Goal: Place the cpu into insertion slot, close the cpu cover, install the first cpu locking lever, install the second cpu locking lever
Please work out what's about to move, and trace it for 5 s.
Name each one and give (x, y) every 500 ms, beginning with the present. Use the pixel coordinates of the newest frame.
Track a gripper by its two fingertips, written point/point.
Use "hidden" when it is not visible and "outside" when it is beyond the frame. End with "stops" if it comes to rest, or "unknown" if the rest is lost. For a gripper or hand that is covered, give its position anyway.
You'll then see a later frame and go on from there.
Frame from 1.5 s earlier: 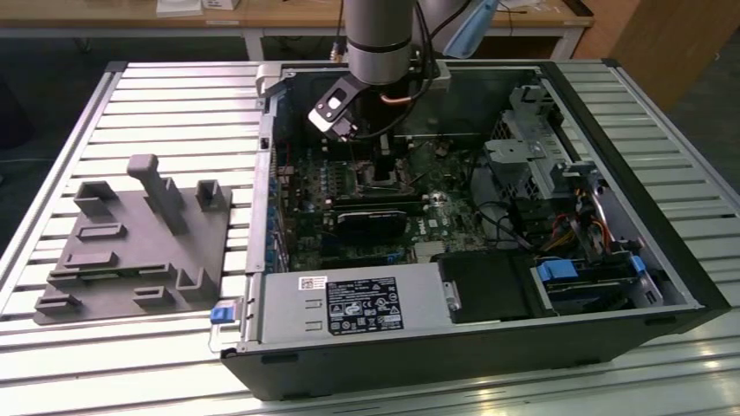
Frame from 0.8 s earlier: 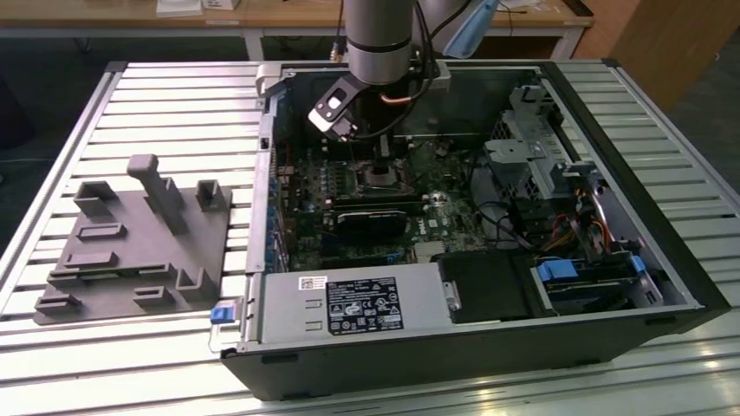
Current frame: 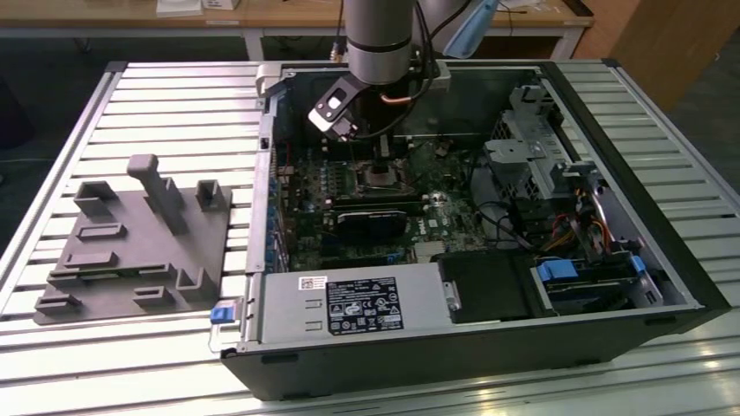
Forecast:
gripper: (381, 177)/(381, 177) (382, 177)/(382, 177) (383, 174)/(383, 174) (384, 168)/(384, 168) (385, 162)/(384, 162) (385, 157)/(385, 156) (385, 155)/(385, 155) (385, 155)/(385, 155) (385, 155)/(385, 155) (387, 155)/(387, 155) (392, 155)/(391, 154)

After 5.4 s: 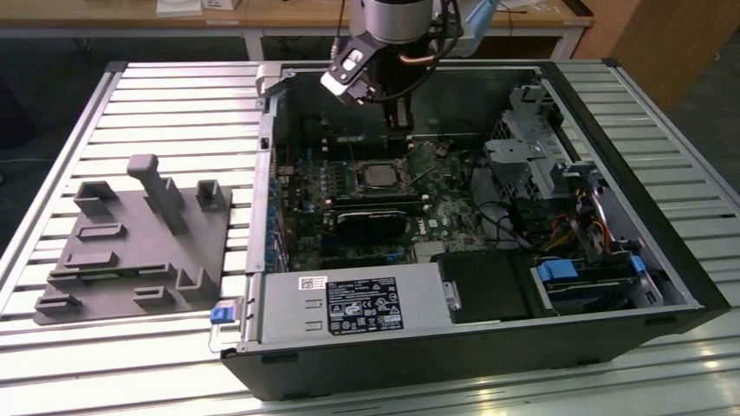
gripper: (395, 154)/(395, 154) (400, 154)/(400, 154) (403, 154)/(403, 154) (403, 152)/(403, 152) (405, 152)/(405, 152) (412, 151)/(411, 151) (418, 151)/(418, 151) (426, 151)/(426, 150) (433, 150)/(433, 150) (440, 150)/(440, 150) (446, 150)/(446, 149)

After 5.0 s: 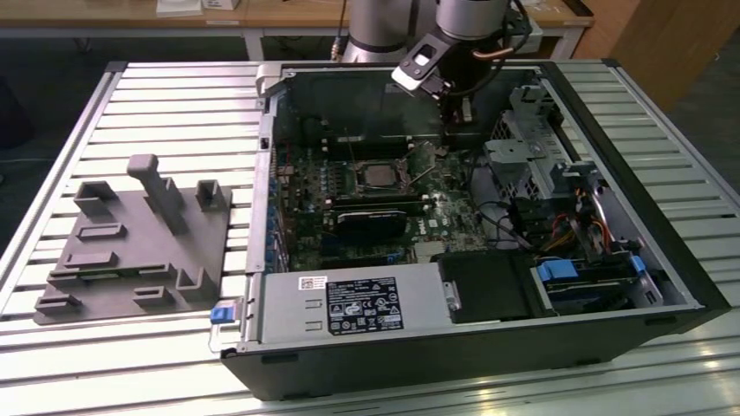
gripper: (446, 150)/(446, 149) (447, 152)/(447, 152) (446, 155)/(446, 155) (445, 159)/(445, 158) (444, 161)/(444, 161) (444, 162)/(444, 162) (442, 162)/(442, 162) (436, 163)/(436, 163) (431, 163)/(431, 163) (425, 163)/(425, 163) (421, 163)/(421, 163)

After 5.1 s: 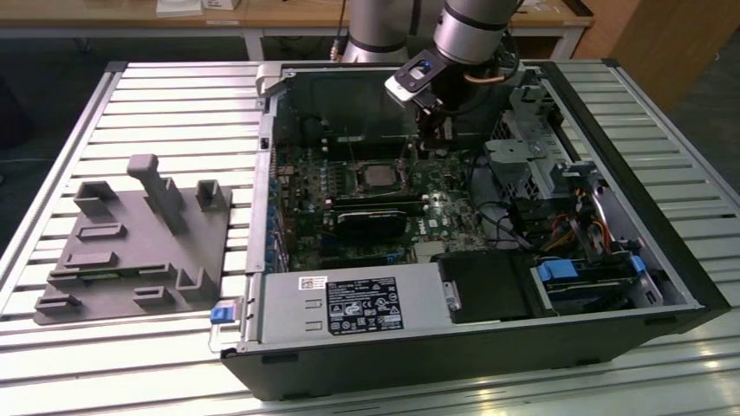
metal CPU socket cover: (408, 155) (400, 161) (391, 167) (383, 173) stops
gripper: (420, 163)/(420, 163) (414, 164)/(414, 164) (408, 164)/(408, 164) (407, 164)/(407, 164) (406, 165)/(406, 165) (406, 166)/(405, 165) (405, 167)/(405, 167) (403, 168)/(403, 168) (401, 169)/(401, 168) (395, 169)/(395, 169) (388, 170)/(388, 170)

